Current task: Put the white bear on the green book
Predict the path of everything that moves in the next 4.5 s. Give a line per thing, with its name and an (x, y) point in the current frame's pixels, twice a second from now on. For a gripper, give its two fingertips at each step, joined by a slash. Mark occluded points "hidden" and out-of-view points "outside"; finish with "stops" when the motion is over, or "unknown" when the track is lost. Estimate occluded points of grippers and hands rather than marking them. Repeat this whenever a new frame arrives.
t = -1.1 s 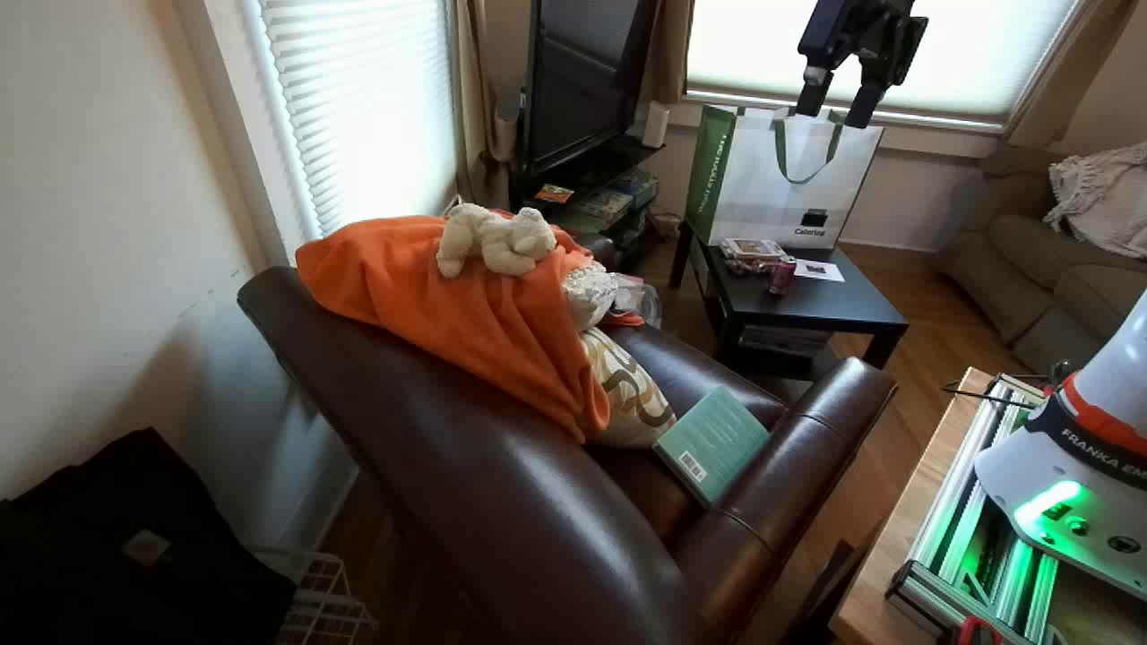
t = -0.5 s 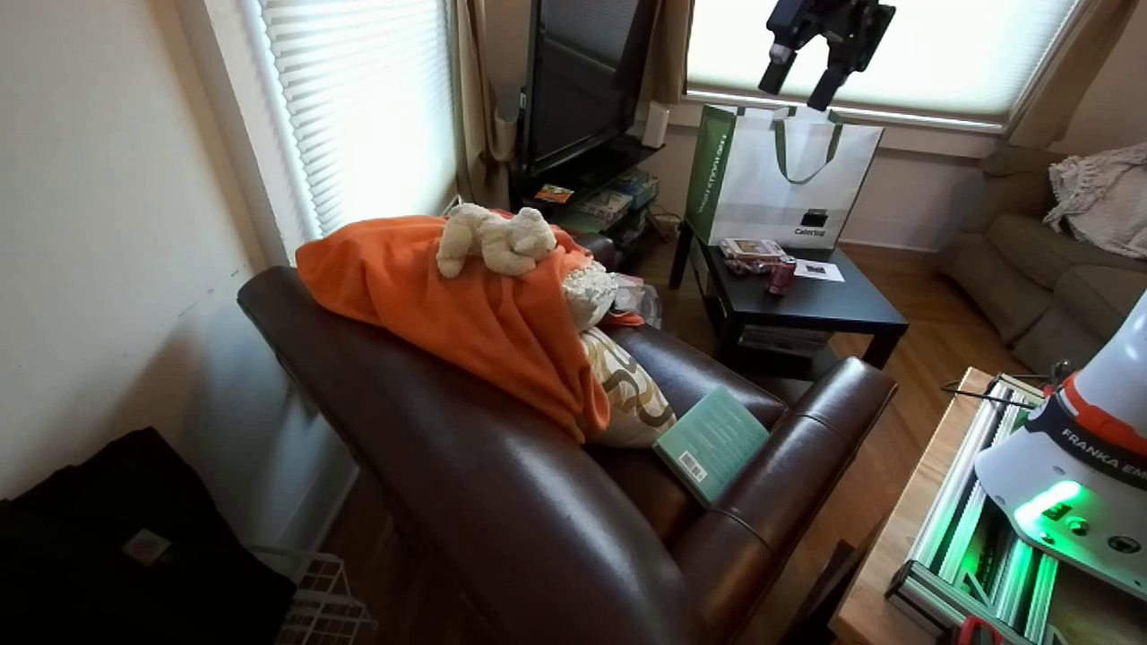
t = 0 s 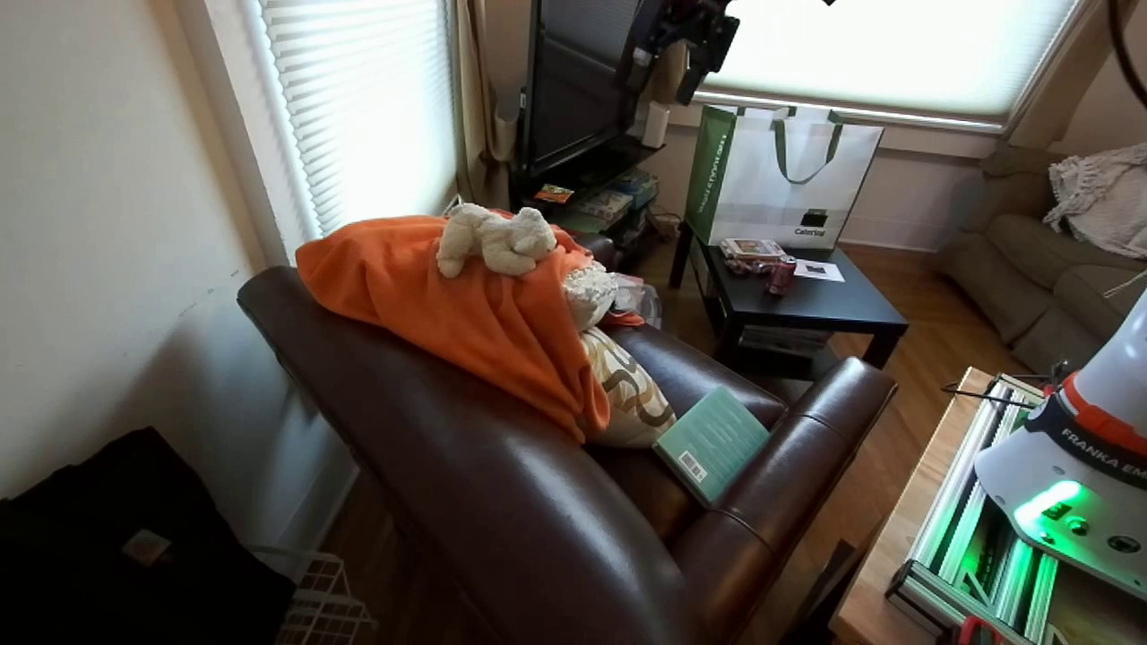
white plush bear: (496, 240) (496, 240) (494, 241) (498, 235) (540, 219) (615, 216) (680, 268) (737, 347) (764, 411) (738, 434)
black robot gripper: (634, 90)/(683, 100) (562, 120)/(601, 137) (511, 213)/(539, 204) (514, 229)/(529, 214) (560, 205)/(569, 193) (631, 196)/(641, 185) (695, 248)/(705, 238) (753, 331)/(765, 325) (788, 369)/(820, 379) (796, 296)/(853, 312)

